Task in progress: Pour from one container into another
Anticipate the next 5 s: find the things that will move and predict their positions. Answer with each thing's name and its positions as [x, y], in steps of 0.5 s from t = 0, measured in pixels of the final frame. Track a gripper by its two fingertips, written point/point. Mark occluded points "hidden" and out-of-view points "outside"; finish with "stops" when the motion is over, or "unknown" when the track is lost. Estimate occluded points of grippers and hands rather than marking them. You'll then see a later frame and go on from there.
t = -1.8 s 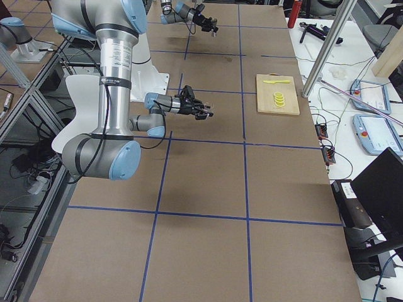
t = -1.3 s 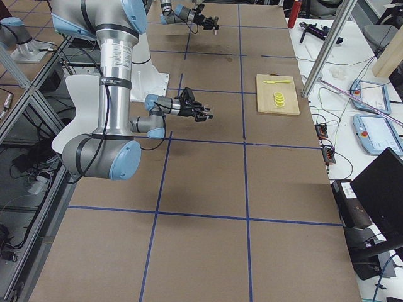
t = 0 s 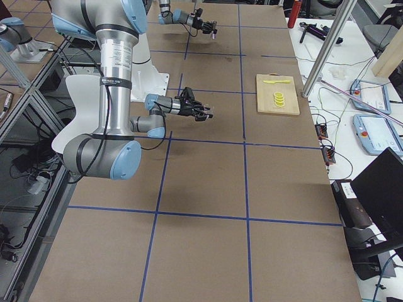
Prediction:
robot's left gripper: [217, 35]/[216, 37] [216, 37]/[215, 39] [215, 39]/[215, 41] [215, 40]/[214, 42] [215, 40]/[214, 42] [214, 38]/[212, 43] [212, 39]/[209, 44] [211, 36]/[207, 42] [208, 38]/[204, 44] [205, 36]/[200, 41] [204, 30]/[199, 35]

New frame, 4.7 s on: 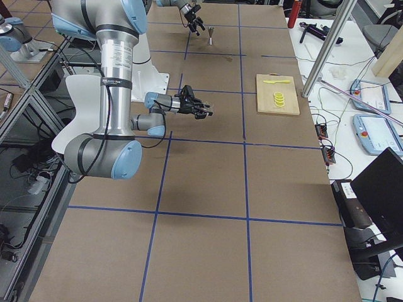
small clear glass cup: [208, 109] [208, 110] [208, 110] [208, 114] [209, 121] [209, 127] [209, 133] [209, 135] [209, 137] [208, 138] [207, 140]
robot's left gripper: [204, 33]/[199, 38] [206, 27]/[201, 32] [222, 25]/[218, 32] [240, 19]/[236, 26] [241, 10]/[239, 15] [237, 9]/[234, 13] [233, 8]/[230, 11] stops
robot's right gripper: [210, 108]/[212, 114] [210, 109]/[212, 115] [210, 110]/[212, 116] [210, 111]/[212, 118] [211, 122]/[212, 129] [211, 130]/[212, 137] [211, 132]/[212, 139] [211, 133]/[212, 140] [211, 134]/[212, 141] [210, 133]/[212, 143] [209, 132]/[211, 145]

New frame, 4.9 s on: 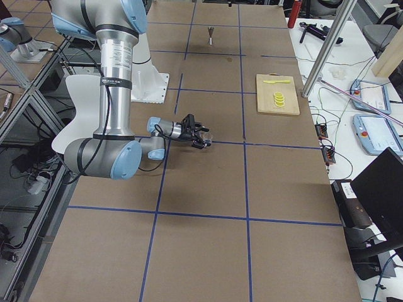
robot's left gripper: [233, 7]/[230, 11] [233, 7]/[230, 10] [233, 6]/[230, 10] [232, 6]/[230, 10] [233, 6]/[231, 10] [235, 4]/[232, 9] [231, 4]/[228, 9] [225, 3]/[223, 7] [222, 1]/[220, 5] stops
robot's right gripper: [209, 132]/[211, 145] [209, 132]/[211, 145] [202, 135]/[205, 149] [194, 136]/[197, 150] [185, 143]/[188, 158] [195, 159]/[196, 176] [208, 176]/[211, 194] [211, 186]/[214, 206] [206, 181]/[207, 202] [205, 182]/[206, 203] [203, 184]/[203, 206]

